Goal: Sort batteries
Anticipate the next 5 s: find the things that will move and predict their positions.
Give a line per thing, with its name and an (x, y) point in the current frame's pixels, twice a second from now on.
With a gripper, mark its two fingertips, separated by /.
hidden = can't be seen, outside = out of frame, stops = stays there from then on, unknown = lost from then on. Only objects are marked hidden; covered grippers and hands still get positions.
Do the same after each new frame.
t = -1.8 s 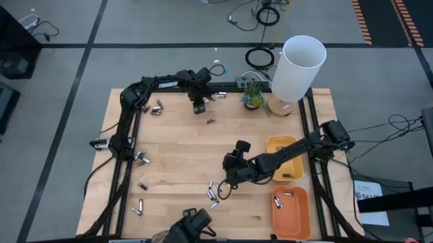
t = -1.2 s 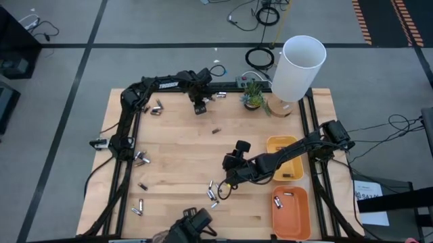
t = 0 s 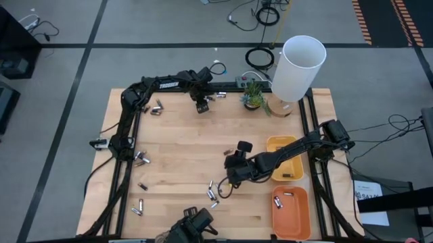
black and copper battery: (228, 152) hidden hidden hidden (218, 146) (223, 167) (234, 190) (264, 215) (267, 219) stops
robot's left gripper: (202, 101)/(204, 106) (202, 102)/(203, 104) (206, 103)/(206, 105) (211, 115)/(211, 117) (220, 153)/(219, 155) (224, 172)/(223, 174) (236, 186)/(235, 188) (268, 206)/(267, 208) (279, 209)/(278, 211) (281, 204)/(279, 208) (280, 197)/(276, 206)
robot's right gripper: (229, 162)/(231, 156) (234, 162)/(236, 155) (234, 161)/(236, 155) (235, 159)/(238, 152) (232, 172)/(234, 164) (230, 190)/(231, 181) (244, 196)/(246, 187) (257, 192)/(260, 183) (260, 194)/(263, 186) (259, 191)/(262, 183) (258, 190)/(261, 181)

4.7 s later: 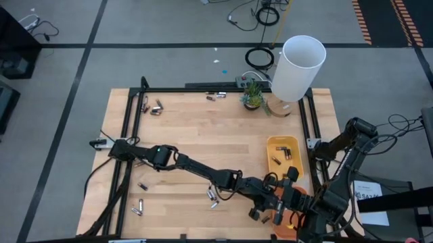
robot's left gripper: (282, 202)/(278, 209) (269, 189)/(264, 197) (226, 168)/(223, 176) (200, 147)/(200, 156) (202, 141)/(203, 150) (204, 136)/(205, 145) stops
robot's right gripper: (258, 190)/(261, 181) (258, 190)/(261, 181) (258, 192)/(261, 183) (248, 210)/(249, 201) (253, 226)/(252, 217) (260, 224)/(259, 216) (267, 228)/(266, 220) (268, 226)/(267, 218) (261, 213)/(260, 208) (244, 197)/(244, 196) (261, 164)/(261, 163)

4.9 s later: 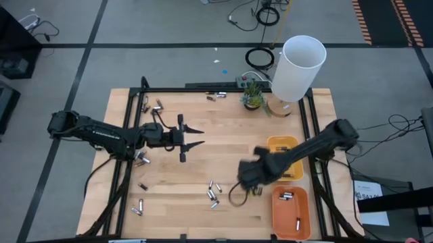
robot's left gripper: (205, 133)/(205, 142) (204, 136)/(204, 145) (204, 119)/(206, 128) (197, 112)/(199, 120) (193, 138)/(192, 146) (200, 173)/(195, 180) (209, 185)/(202, 189) (214, 186)/(207, 190) (214, 193)/(207, 196) stops
robot's right gripper: (253, 171)/(253, 170) (278, 157)/(278, 156) (282, 152)/(283, 151) (278, 155)/(284, 150) (236, 146)/(239, 139) (224, 179)/(223, 172) (225, 184)/(224, 176) (230, 180)/(229, 173) (231, 175)/(232, 167) stops

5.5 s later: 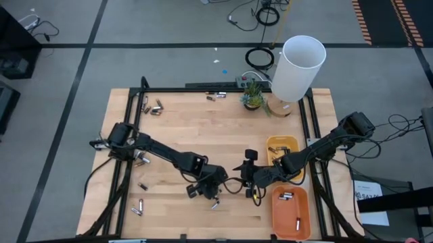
silver battery: (219, 188) (219, 188) (219, 188) (219, 188) (219, 188) (219, 188) (219, 188) (225, 183) (231, 178) (240, 169) (250, 162)
silver battery: (214, 196) (214, 196) (214, 196) (214, 196) (214, 196) (214, 196) (214, 196) (223, 190) (231, 184) (240, 174) (248, 165)
robot's left gripper: (218, 189)/(211, 193) (219, 189)/(212, 193) (217, 191)/(210, 194) (217, 191)/(210, 195) (217, 190)/(210, 194) (218, 189)/(211, 193) (217, 191)/(211, 194) (215, 190)/(215, 191) (210, 176)/(210, 176) (199, 172)/(199, 172) (194, 206)/(194, 206)
robot's right gripper: (233, 178)/(233, 170) (233, 178)/(233, 170) (233, 178)/(233, 170) (239, 173)/(240, 166) (240, 174)/(242, 166) (240, 174)/(242, 166) (240, 172)/(242, 165) (240, 173)/(241, 166) (242, 179)/(243, 172) (242, 183)/(243, 176) (226, 195)/(226, 188)

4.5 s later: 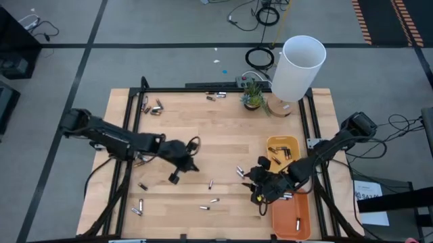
silver battery: (210, 184) (210, 184) (210, 184) (210, 184) (210, 184) (210, 184) (209, 187) (212, 185) (227, 178) (242, 180) hidden
silver battery: (240, 169) (250, 162) (256, 157) (262, 152) (264, 150) (264, 150) (264, 150) (264, 150) hidden (264, 150) (264, 150)
silver battery: (204, 208) (204, 208) (208, 204) (211, 201) stops
silver battery: (240, 174) (248, 165) (254, 160) (260, 154) (262, 152) (262, 152) (262, 152) (262, 152) hidden (262, 152) (262, 152)
robot's left gripper: (199, 172)/(199, 172) (194, 206)/(194, 206) (199, 219)/(199, 219) (207, 199)/(207, 199) (206, 151)/(206, 151) (203, 143)/(203, 143) (193, 155)/(193, 155) (189, 167)/(189, 168) (192, 172)/(191, 176) (203, 161)/(202, 169) (205, 160)/(203, 167)
robot's right gripper: (242, 183)/(243, 176) (226, 195)/(226, 188) (218, 206)/(218, 198) (220, 203)/(220, 195) (221, 188)/(220, 181) (213, 183)/(211, 176) (212, 186)/(210, 180) (214, 187)/(213, 186) (226, 177)/(226, 176) (262, 189)/(262, 189) (294, 206)/(294, 206)

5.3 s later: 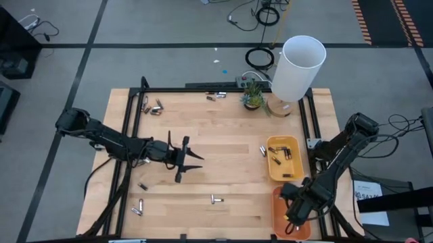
silver battery: (212, 199) (212, 199) (212, 199) (212, 199) (207, 199) (202, 199) (196, 199) (194, 198) (195, 198) (197, 198) (200, 198)
silver battery: (219, 200) (219, 200) (219, 200) (218, 200) (217, 200) (220, 199) (238, 191) hidden hidden hidden hidden
robot's left gripper: (205, 160)/(203, 167) (203, 163)/(201, 170) (202, 161)/(200, 169) (200, 162)/(198, 169) (199, 163)/(197, 170) stops
robot's right gripper: (298, 208)/(300, 206) (302, 215)/(307, 209) (257, 194)/(260, 189) (223, 201)/(223, 193) (218, 205)/(218, 199) (219, 198)/(219, 197) (230, 188)/(230, 188) (284, 198)/(284, 198) (295, 204)/(295, 204) (295, 208)/(295, 208) (294, 212)/(299, 208)

